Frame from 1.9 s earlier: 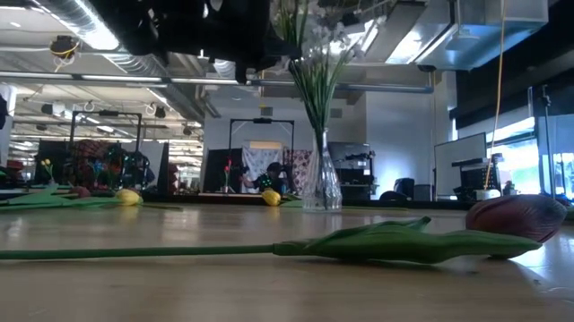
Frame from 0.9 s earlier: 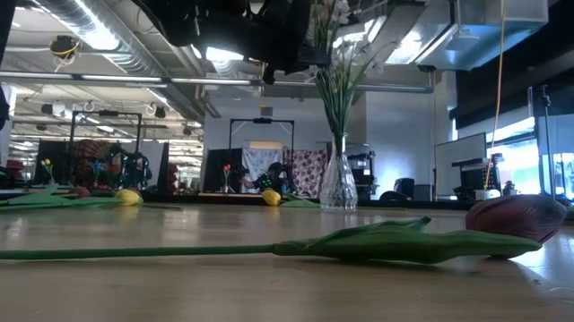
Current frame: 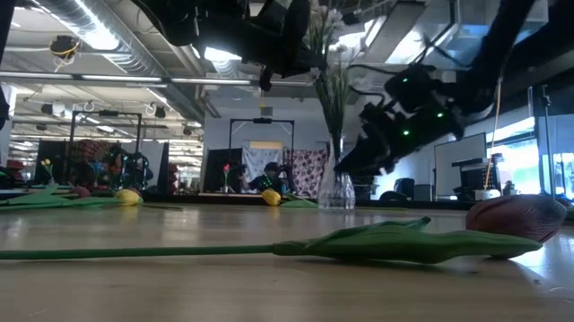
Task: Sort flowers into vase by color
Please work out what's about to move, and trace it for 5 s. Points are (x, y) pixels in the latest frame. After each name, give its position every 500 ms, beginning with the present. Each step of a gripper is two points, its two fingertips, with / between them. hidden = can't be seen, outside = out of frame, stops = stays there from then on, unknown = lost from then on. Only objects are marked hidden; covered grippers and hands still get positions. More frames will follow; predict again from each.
clear glass vase: (336, 178) (318, 177) (327, 174) (348, 174) (319, 174) (310, 174) (301, 174) (293, 174) stops
bunch of white flowers: (335, 84) (317, 78) (328, 71) (344, 71) (328, 66) (316, 67) (307, 66) (299, 68) (291, 70) (287, 61) (290, 63)
robot's left gripper: (325, 69)/(326, 69) (309, 60)/(309, 60) (305, 53)/(306, 52) (312, 58)/(313, 58) (314, 31)/(314, 31) (302, 47)/(303, 47) (301, 32)/(301, 32) (292, 47)/(292, 47) (271, 54)/(271, 54) (271, 31)/(271, 31) (272, 38)/(272, 37)
robot's right gripper: (334, 171)/(342, 177) (313, 161)/(317, 169) (327, 121)/(331, 133) (376, 131)/(377, 139) (381, 149)/(382, 153) (366, 144)/(368, 149) (366, 144)/(368, 149) (363, 140)/(366, 147) (339, 108)/(345, 121) (318, 87)/(326, 103) (284, 68)/(292, 87)

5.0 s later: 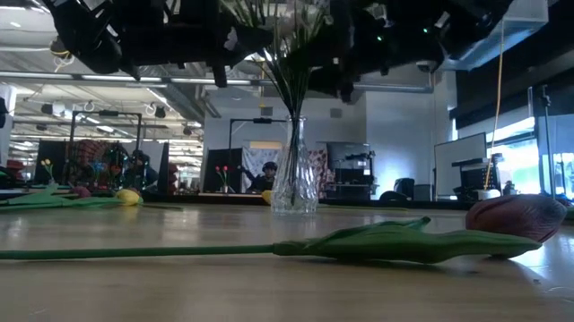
clear glass vase: (294, 173) (295, 173) (300, 174) (300, 174) (300, 174) (300, 174) (302, 174) (311, 174) (320, 174) (321, 175) (310, 175)
bunch of white flowers: (290, 63) (291, 65) (295, 67) (299, 68) (300, 67) (302, 65) (304, 65) (310, 69) (317, 73) (317, 75) (309, 74)
robot's left gripper: (272, 38)/(272, 37) (273, 39)/(273, 39) (249, 14)/(249, 14) outside outside outside (286, 5)/(287, 4) outside (297, 18)/(298, 17) (298, 31)/(299, 30) (305, 28)/(306, 27)
robot's right gripper: (284, 68)/(292, 87) (287, 83)/(288, 85) (292, 88)/(292, 88) (292, 83)/(296, 90) (315, 50)/(322, 75) (344, 55)/(351, 80) (338, 38)/(348, 64) (340, 42)/(349, 67) (337, 49)/(347, 74) (337, 84)/(345, 105) (326, 134)/(332, 144)

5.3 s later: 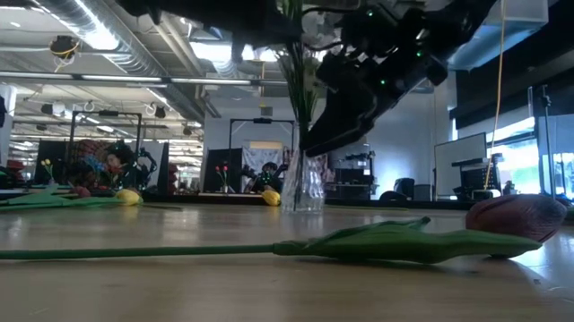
clear glass vase: (303, 175) (307, 176) (307, 176) (300, 175) (286, 174) (272, 172) (261, 171) stops
bunch of white flowers: (305, 73) (307, 73) (309, 75) (309, 75) (298, 71) (286, 67) (274, 63) (269, 63) stops
robot's left gripper: (303, 37)/(304, 36) (298, 53)/(298, 53) (301, 64)/(301, 64) (309, 88)/(310, 88) (287, 94)/(294, 89) (278, 88)/(284, 80) (259, 99)/(267, 89) (220, 68)/(222, 54) (183, 41)/(166, 2) (293, 89)/(305, 51) (372, 226)/(409, 220)
robot's right gripper: (305, 148)/(312, 157) (319, 142)/(324, 150) (310, 167)/(315, 165) (293, 170)/(302, 170) (318, 147)/(324, 152) (344, 143)/(348, 149) (347, 140)/(354, 147) (356, 145)/(362, 153) (395, 117)/(399, 128) outside/(522, 35) outside

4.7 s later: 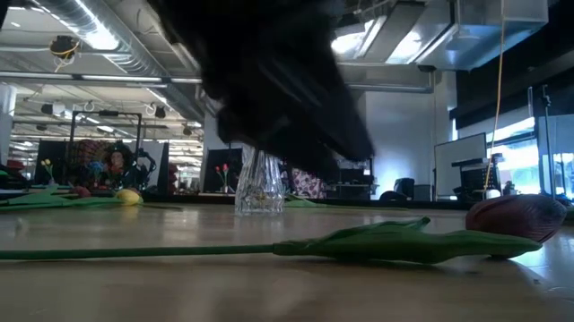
robot's left gripper: (332, 174)/(356, 156) (400, 243)/(444, 238) (394, 252)/(410, 250) outside outside outside outside outside outside outside outside
robot's right gripper: outside outside outside outside outside/(430, 16) outside/(397, 28) outside/(402, 28) outside/(402, 28) outside/(398, 24) outside/(398, 21) outside/(400, 19)

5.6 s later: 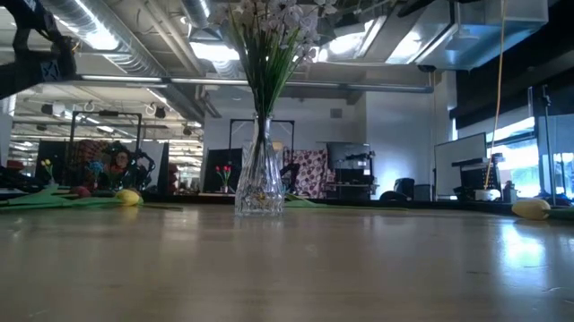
yellow tulip: (81, 202) (81, 202) (81, 202) (81, 202) (81, 202) (81, 202) (81, 202) (86, 203) (95, 205) stops
robot's left gripper: outside outside outside (102, 71)/(105, 65) (84, 152)/(92, 153) (73, 182)/(84, 185) (69, 199)/(78, 203) (105, 170)/(105, 170) outside outside outside
robot's right gripper: outside/(398, 22) outside/(398, 40) (349, 2)/(387, 44) (336, 24)/(371, 58) (334, 0)/(362, 34) outside outside/(421, 8) outside outside (352, 11)/(381, 38) (339, 22)/(370, 49)

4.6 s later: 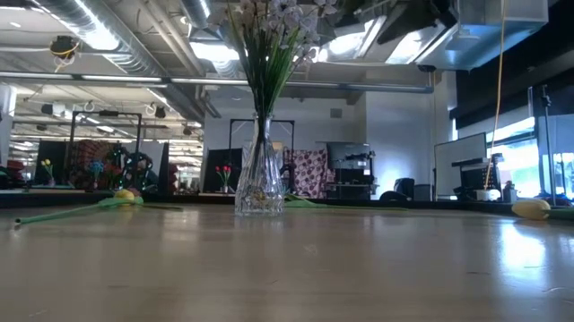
robot's left gripper: outside outside outside outside outside outside outside outside outside outside (91, 51)/(102, 37)
robot's right gripper: (348, 19)/(378, 45) (339, 22)/(370, 49) (338, 21)/(369, 50) (337, 18)/(371, 53) (337, 18)/(371, 54) (336, 18)/(371, 53) (337, 15)/(372, 53) (339, 16)/(373, 54) (344, 22)/(377, 58) (343, 26)/(374, 56) outside/(333, 16)

